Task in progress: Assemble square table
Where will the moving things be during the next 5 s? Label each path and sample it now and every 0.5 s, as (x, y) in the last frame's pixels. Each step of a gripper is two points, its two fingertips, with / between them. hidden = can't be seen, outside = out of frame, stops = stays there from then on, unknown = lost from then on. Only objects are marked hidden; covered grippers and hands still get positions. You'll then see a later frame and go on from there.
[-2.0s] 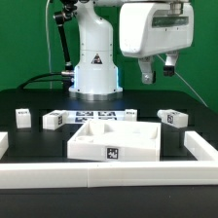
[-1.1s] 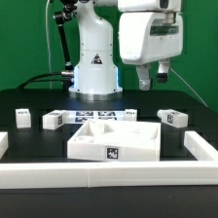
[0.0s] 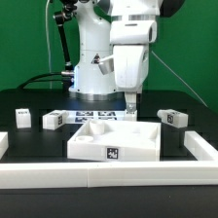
white square tabletop: (116, 141) (116, 141) (116, 141) (116, 141) (113, 143) (114, 143) (122, 145) (125, 146) (142, 148) (152, 149) (154, 150)
gripper: (133, 109)/(137, 102) (130, 123)/(132, 114) (128, 135)/(131, 124) (127, 139)/(130, 127) (128, 134)/(129, 132) (128, 133)/(129, 132) (126, 134)/(125, 133) (127, 135)/(127, 134) (141, 139)/(141, 138) (151, 140)/(150, 139) (151, 143)/(149, 137)

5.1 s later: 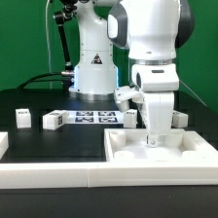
gripper: (152, 143)/(148, 136) (154, 132)/(153, 122) (164, 124)/(166, 115) (162, 122)/(173, 114) (170, 117)/(190, 111) (179, 117)/(197, 111) (179, 117)/(196, 111) (172, 115)/(190, 109) (169, 116)/(188, 110) (169, 118)/(187, 111) (169, 123)/(188, 116)

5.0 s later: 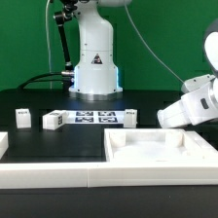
white table leg: (173, 118) (173, 118) (170, 114) (167, 110) (164, 107) (155, 94) (157, 99) (159, 91) (159, 93) (163, 95) (170, 98)
gripper: (169, 123)/(188, 116) (172, 123)/(186, 118) (175, 122)/(183, 119) (169, 112)/(178, 109) (166, 108)/(176, 105) (156, 96)/(166, 93) (157, 92)/(167, 90) (157, 83)/(169, 81) (157, 83)/(168, 81) (167, 81)/(179, 80) (170, 86)/(182, 84)

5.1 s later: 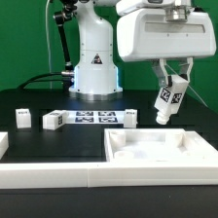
white table leg: (171, 98) (182, 116) (184, 117) (191, 120) (196, 123) (198, 125) (200, 127) (200, 128) (198, 130) (197, 130) (199, 131)
gripper: (169, 86)/(180, 85) (177, 102)/(190, 100) (179, 104)/(192, 101) (189, 106)/(202, 103) (191, 108)/(204, 106) (194, 111)/(208, 109) (195, 113)/(208, 111) (196, 115)/(209, 112) (194, 117)/(207, 115) (193, 118)/(206, 116) (188, 118)/(209, 116)

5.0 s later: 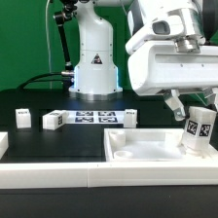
white table leg: (199, 131) (199, 131) (199, 131) (199, 131) (199, 131) (199, 130) (199, 130) (199, 130) (198, 130) (196, 130) (193, 129)
gripper: (188, 118)/(209, 116) (182, 119)/(212, 116) (187, 109)/(216, 107) (190, 116)/outside (193, 111)/outside (186, 111)/(214, 100) (185, 114)/(213, 106) (185, 116)/(213, 110) (186, 118)/(213, 112) (191, 118)/(211, 113) (195, 117)/(207, 114)

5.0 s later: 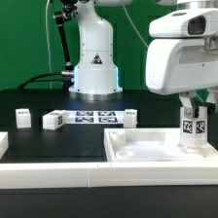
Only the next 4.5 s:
white table leg: (193, 129) (195, 130) (196, 130) (196, 131) (197, 132) (198, 132) stops
gripper: (195, 117)/(207, 114) (191, 117)/(208, 115) (189, 117)/(208, 117) (188, 117)/(207, 118) (187, 117)/(204, 119) (188, 117)/(203, 120) (183, 114)/outside (186, 116)/outside (184, 118)/outside (185, 121)/(212, 114)

